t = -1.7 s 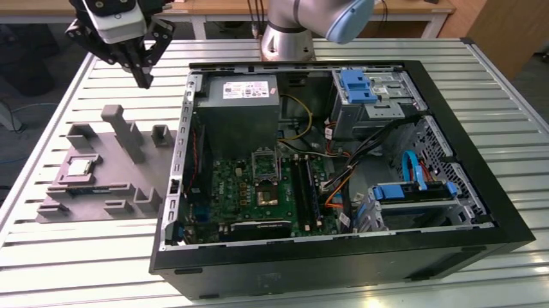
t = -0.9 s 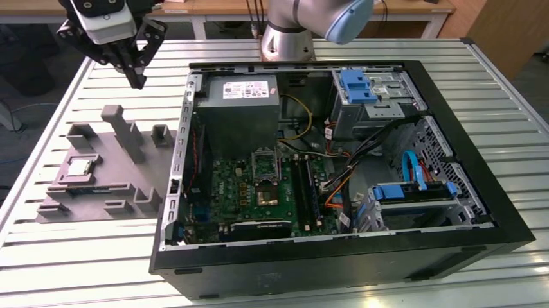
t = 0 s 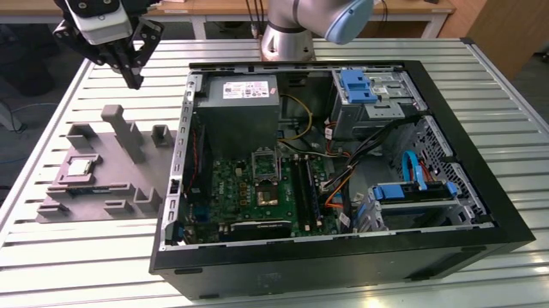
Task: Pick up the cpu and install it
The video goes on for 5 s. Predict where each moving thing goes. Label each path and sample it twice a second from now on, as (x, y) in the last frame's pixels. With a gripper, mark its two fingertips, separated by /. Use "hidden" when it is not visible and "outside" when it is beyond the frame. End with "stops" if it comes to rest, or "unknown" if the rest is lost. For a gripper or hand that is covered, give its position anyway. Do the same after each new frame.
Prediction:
gripper: (138, 88)/(137, 88) (135, 88)/(135, 88) (130, 88)/(130, 88) (126, 88)/(126, 88) (122, 89)/(121, 89) (119, 89)/(119, 89) (119, 89)/(118, 89) (117, 89)/(116, 89) (114, 89)/(114, 89) (111, 90)/(111, 90) (108, 90)/(108, 90)

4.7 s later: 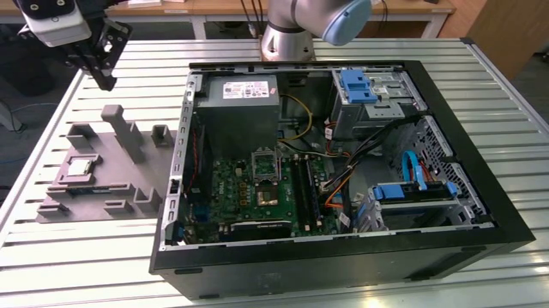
gripper: (110, 90)/(110, 90) (107, 90)/(107, 90) (104, 90)/(103, 90) (101, 91)/(101, 91) (98, 91)/(97, 91) (94, 91)/(94, 91) (90, 92)/(90, 92) (86, 92)/(86, 92) (83, 92)/(82, 92) (79, 93)/(79, 93) (75, 93)/(75, 93)

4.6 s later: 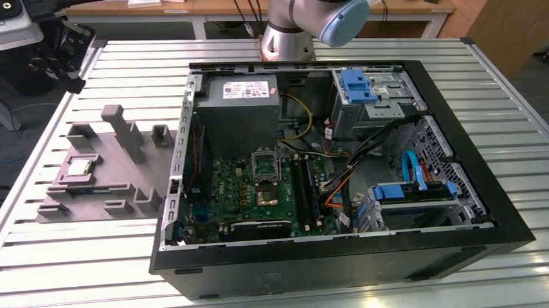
gripper: (78, 93)/(78, 93) (74, 93)/(74, 93) (70, 93)/(70, 93) (67, 94)/(66, 94) (63, 94)/(63, 94) (59, 95)/(59, 95) (53, 95)/(53, 95) (49, 96)/(48, 97) (36, 97)/(35, 97) (20, 98)/(20, 98) (12, 98)/(11, 98)

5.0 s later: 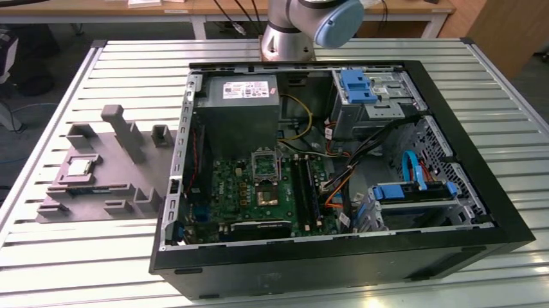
gripper: (12, 98)/(11, 98) (11, 98)/(11, 98) (11, 98)/(11, 98) (11, 98)/(11, 98) (17, 99)/(5, 99) (23, 98)/outside (27, 97)/outside stops

